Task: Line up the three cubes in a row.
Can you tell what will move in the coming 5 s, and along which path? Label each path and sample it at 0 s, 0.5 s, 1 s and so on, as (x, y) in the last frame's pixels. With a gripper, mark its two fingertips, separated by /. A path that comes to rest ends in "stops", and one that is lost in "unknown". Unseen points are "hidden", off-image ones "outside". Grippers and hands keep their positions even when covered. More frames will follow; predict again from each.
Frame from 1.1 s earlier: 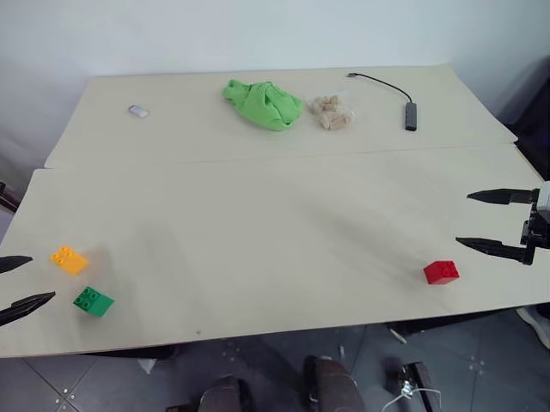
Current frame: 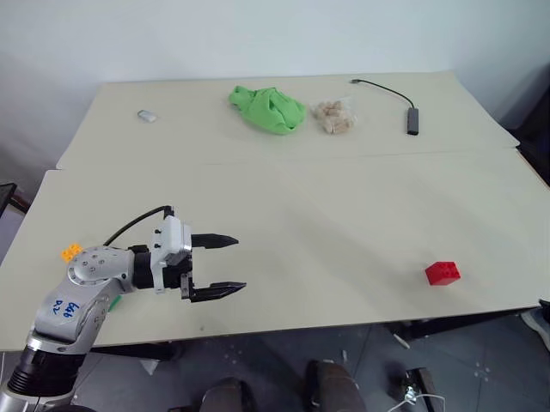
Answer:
red toy brick: (443, 274) (448, 276) (437, 263) (391, 253) (341, 240) (309, 232) (312, 232) (310, 232) (311, 232) stops
green toy brick: (102, 299) hidden hidden hidden hidden (96, 300) (103, 291) (109, 286) (123, 281) (127, 278) (154, 269)
left gripper: (239, 242)/(247, 284) (246, 251)/(251, 295) (236, 255)/(244, 297) (199, 243)/(214, 282) (157, 229)/(181, 264) (80, 241)/(116, 267) (43, 311)/(78, 329) (100, 291)/(123, 305) (109, 290)/(131, 293) (109, 286)/(146, 283) (147, 265)/(174, 268)
right gripper: outside (472, 252)/(462, 288) (438, 253)/(437, 273) (396, 238)/(398, 265) (350, 220)/(355, 255) (326, 224)/(334, 272) (318, 255)/(325, 309) (310, 260)/(318, 314) (310, 262)/(317, 316) (308, 268)/(316, 322) (312, 274)/(320, 327)

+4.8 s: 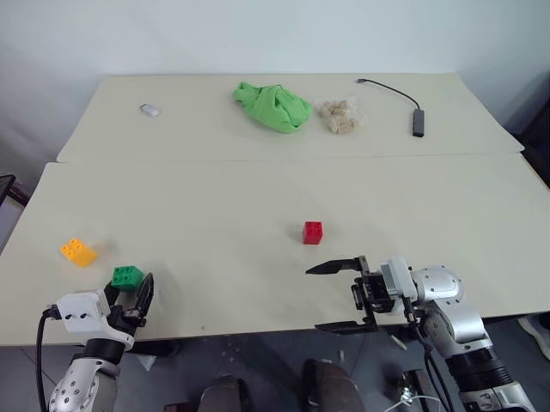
green toy brick: (127, 279) (195, 255) (252, 235) (256, 232) (268, 229) (268, 229) (267, 229) (269, 229) (264, 230) stops
yellow toy brick: (78, 252) (91, 245) (83, 250) (69, 259) (86, 248) (86, 248) (88, 247) (146, 238) (206, 232) (218, 230) (218, 229)
left gripper: (116, 277)/(151, 272) (194, 247)/(207, 263) (255, 226)/(260, 243) (207, 219)/(221, 248) (61, 288)/(104, 287) (59, 266)/(102, 253) (77, 247)/(104, 239) (141, 233)/(156, 239) (205, 223)/(211, 240) (196, 216)/(201, 243) (161, 211)/(168, 245)
right gripper: (305, 272)/(315, 326) (323, 276)/(328, 329) (342, 276)/(337, 327) (326, 244)/(314, 293) (289, 237)/(286, 295) (280, 244)/(284, 302) (282, 253)/(288, 311) (301, 257)/(302, 311) (320, 261)/(316, 312) (342, 251)/(337, 301) (378, 225)/(373, 272)

